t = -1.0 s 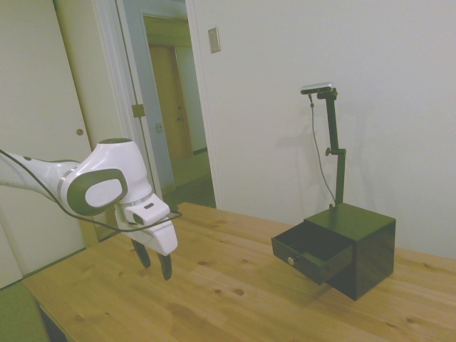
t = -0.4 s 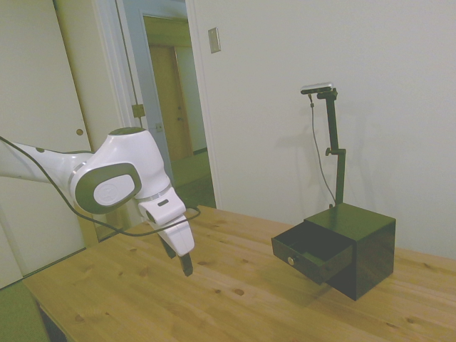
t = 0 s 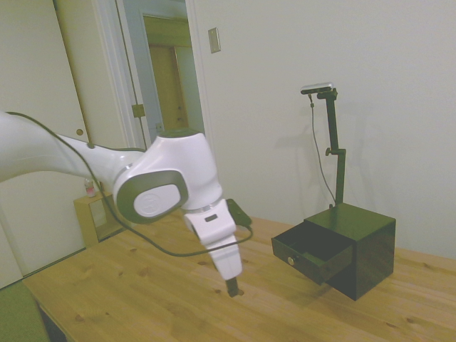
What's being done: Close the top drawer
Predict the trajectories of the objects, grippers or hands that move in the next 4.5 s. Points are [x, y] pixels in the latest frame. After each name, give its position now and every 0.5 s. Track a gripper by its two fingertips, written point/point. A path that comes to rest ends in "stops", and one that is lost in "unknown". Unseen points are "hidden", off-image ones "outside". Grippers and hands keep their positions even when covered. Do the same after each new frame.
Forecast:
black drawer with silver knob: [314, 250] [314, 250] [314, 250] [314, 250] [317, 248] [321, 246] [325, 243] [335, 238] [343, 233] [348, 231]
gripper: [233, 291]/[220, 267] [289, 297]/[274, 269] [311, 295]/[292, 269] [318, 299]/[297, 274] [315, 287]/[300, 273] [309, 279]/[306, 275] [311, 262]/[311, 262] [326, 253]/[326, 253] [332, 240]/[332, 240] [339, 237]/[339, 237]

